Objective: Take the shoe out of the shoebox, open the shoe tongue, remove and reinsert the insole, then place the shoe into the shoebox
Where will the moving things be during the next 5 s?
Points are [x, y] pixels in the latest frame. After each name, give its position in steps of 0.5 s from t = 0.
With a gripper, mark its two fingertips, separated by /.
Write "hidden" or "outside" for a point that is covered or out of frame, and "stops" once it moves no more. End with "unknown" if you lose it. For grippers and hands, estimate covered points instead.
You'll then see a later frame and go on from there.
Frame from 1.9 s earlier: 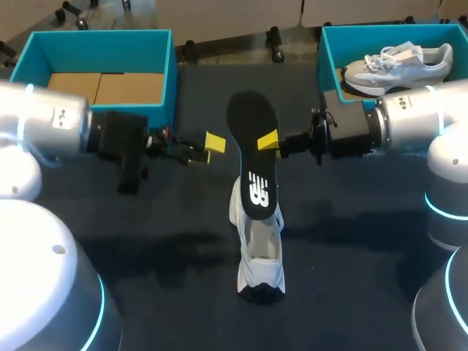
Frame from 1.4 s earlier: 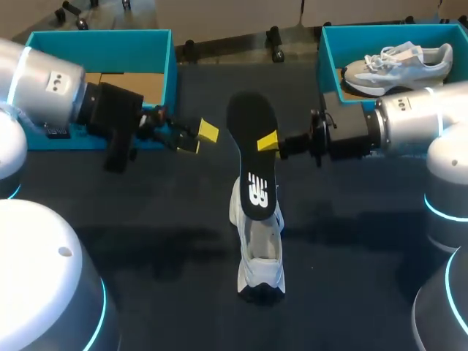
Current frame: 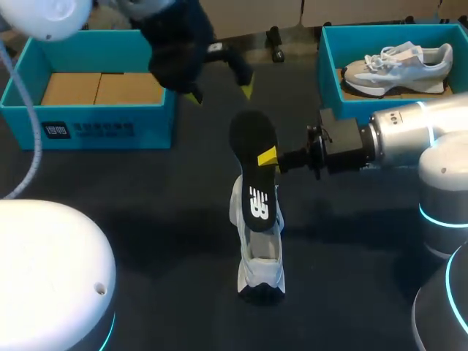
robot's left gripper: [248, 95]/[204, 102] [269, 100]/[220, 107] [275, 92]/[226, 98] [246, 97]/[201, 109] [228, 107]/[190, 130] [221, 113]/[191, 143] [212, 115]/[193, 149] [212, 115]/[195, 150] [216, 122]/[207, 159] [225, 127]/[223, 165] [226, 124]/[225, 160]

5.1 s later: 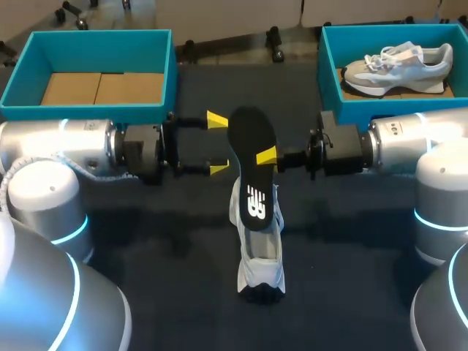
black insole with white logo: [254, 167] [254, 167] [254, 167] [254, 167] [254, 167] [254, 165] [250, 165] [229, 173] [215, 179] [206, 193] [192, 205]
robot's left gripper: [227, 126]/[228, 162] [234, 142]/[235, 158] [244, 145]/[245, 157] [250, 142]/[250, 150] [252, 143]/[252, 149] [253, 146]/[253, 148] [249, 145]/[249, 147] [228, 152]/[228, 154] [212, 158]/[212, 160] [206, 174]/[205, 177] [191, 178]/[190, 181]
robot's right gripper: [257, 162]/[257, 163] [257, 162]/[257, 162] [257, 162]/[257, 162] [257, 162]/[257, 163] [257, 162]/[257, 163] [257, 161]/[257, 162] [261, 159]/[265, 175] [285, 169]/[294, 190] [300, 169]/[313, 188] [305, 210]/[325, 214] [306, 219]/[330, 216]

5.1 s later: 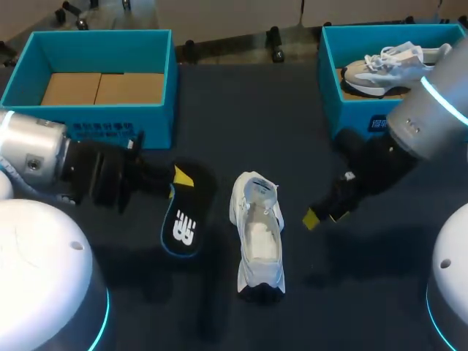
black insole with white logo: [189, 207] [197, 231] [198, 233] [205, 240] [211, 247] [215, 256] [217, 265] [219, 271] [222, 269] [226, 266] [228, 265]
robot's left gripper: [192, 186]/[191, 189] [197, 213]/[196, 217] [199, 221]/[197, 224] [207, 235]/[206, 238] [218, 247]/[217, 251] [220, 249]/[219, 252] [228, 265]/[227, 268] [231, 263]/[230, 266] [236, 257]/[235, 260] [239, 257]/[238, 260] [242, 255]/[241, 258]
robot's right gripper: [308, 227]/[331, 219] [309, 245]/[320, 219] [311, 259]/[318, 225] [300, 277]/[306, 239] [294, 275]/[300, 238] stops

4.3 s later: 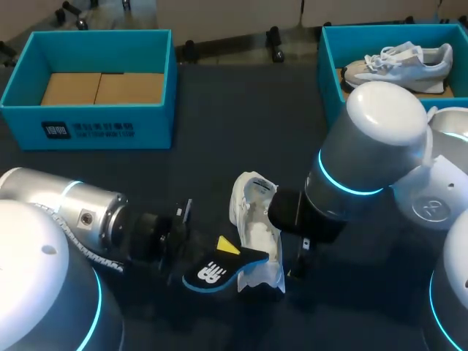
black insole with white logo: [225, 266] [227, 265] [229, 264] [233, 265] [238, 266] [243, 268] [248, 268] [251, 265] [254, 264] [255, 261] [257, 257]
robot's left gripper: [238, 256]/[237, 260] [241, 256]/[240, 259] [241, 253]/[240, 256] [242, 255]/[241, 258] [246, 256]/[245, 260] [250, 258]/[250, 261] [253, 258]/[253, 261] [255, 254]/[255, 257] [254, 252]/[254, 255] [258, 252]/[257, 255] [260, 250]/[260, 253]
robot's right gripper: [294, 275]/[299, 238] [294, 275]/[299, 238] [297, 271]/[300, 234] [304, 270]/[304, 233] stops

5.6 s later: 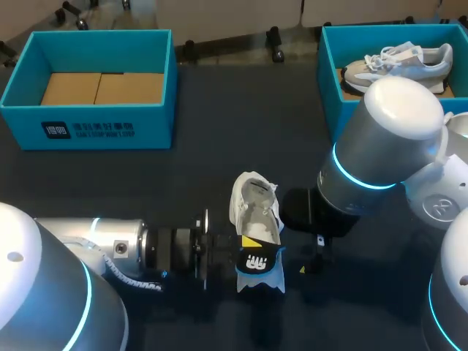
black insole with white logo: [259, 253] [260, 250] [262, 246] [263, 241] [266, 239] [267, 241] [266, 242] [266, 248] [265, 252] [266, 251] [266, 241]
robot's left gripper: [260, 249]/[260, 251] [262, 247]/[262, 250] [260, 245]/[260, 248] [261, 241]/[261, 243] [264, 239]/[264, 241] [265, 241]/[265, 243] [264, 239]/[263, 246] [264, 240]/[263, 249] [264, 246]/[263, 256] [270, 248]/[269, 258] [273, 251]/[273, 254]

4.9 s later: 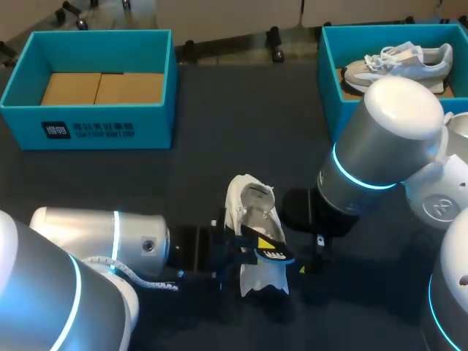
black insole with white logo: [266, 243] [265, 235] [263, 233] [265, 232] [264, 234] [263, 236] [262, 236] [263, 233] [264, 228] [264, 231] [262, 232]
robot's left gripper: [272, 250]/[272, 254] [271, 244]/[271, 247] [268, 243]/[268, 246] [271, 241]/[271, 244] [269, 240]/[268, 246] [269, 247]/[269, 256] [269, 252]/[269, 255] [269, 247]/[269, 249] [269, 239]/[269, 242] [267, 236]/[266, 249] [267, 243]/[266, 255]

